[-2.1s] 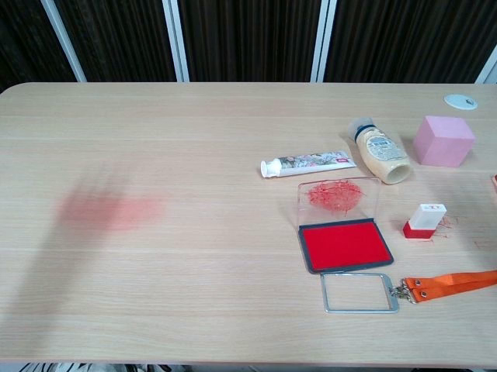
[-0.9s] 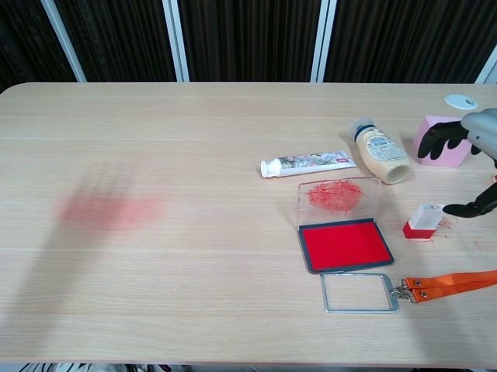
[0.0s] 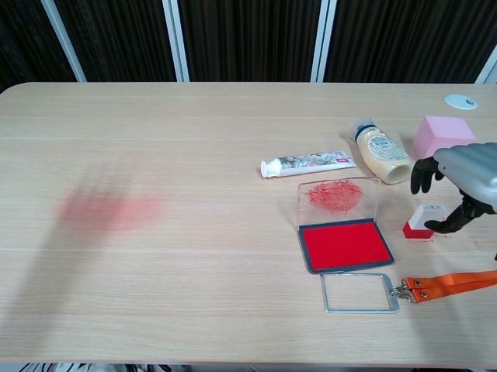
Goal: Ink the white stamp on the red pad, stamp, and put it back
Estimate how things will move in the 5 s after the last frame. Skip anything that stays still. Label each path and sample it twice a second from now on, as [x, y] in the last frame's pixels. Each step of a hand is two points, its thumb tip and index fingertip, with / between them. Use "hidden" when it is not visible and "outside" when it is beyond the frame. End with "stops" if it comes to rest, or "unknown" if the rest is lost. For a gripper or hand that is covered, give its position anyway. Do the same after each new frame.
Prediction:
white stamp with red base: [424, 222] [424, 222] [424, 222] [424, 222] [424, 220] [425, 215] [397, 228] [364, 235] [351, 244] [347, 244] [346, 238]
five-fingered robot hand: [426, 224]/[414, 192] [424, 229]/[417, 207] [422, 228]/[417, 213] [422, 227]/[418, 214] [422, 224]/[418, 212] [422, 220]/[418, 207] [393, 235]/[387, 220] [361, 242]/[355, 226] [348, 252]/[342, 236] [343, 253]/[337, 236] [342, 246]/[337, 230]

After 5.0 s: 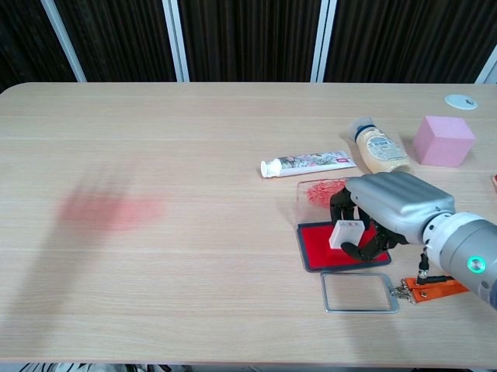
white stamp with red base: [346, 238] [353, 232] [352, 234] [355, 225] [398, 195] [426, 206] [419, 217] [419, 218] [420, 220] [422, 222] [425, 223]
five-fingered robot hand: [342, 246]/[337, 229] [348, 239]/[344, 223] [347, 242]/[344, 226] [351, 232]/[347, 216] [396, 202]/[391, 186] [425, 211]/[421, 197] [417, 222]/[413, 207] [416, 223]/[413, 209] [417, 224]/[414, 211] [419, 226]/[416, 212] [420, 228]/[418, 214]

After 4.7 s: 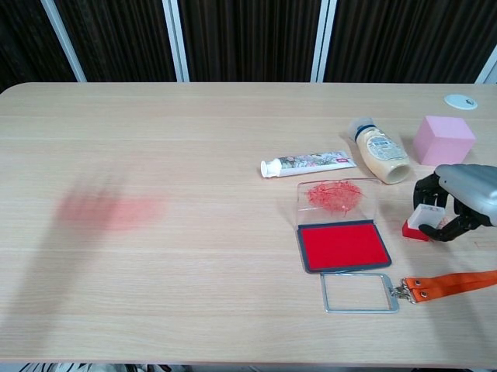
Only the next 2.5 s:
five-fingered robot hand: [419, 227]/[416, 213] [421, 229]/[418, 215] [423, 233]/[418, 216] [426, 238]/[411, 200] [435, 238]/[408, 165] outside

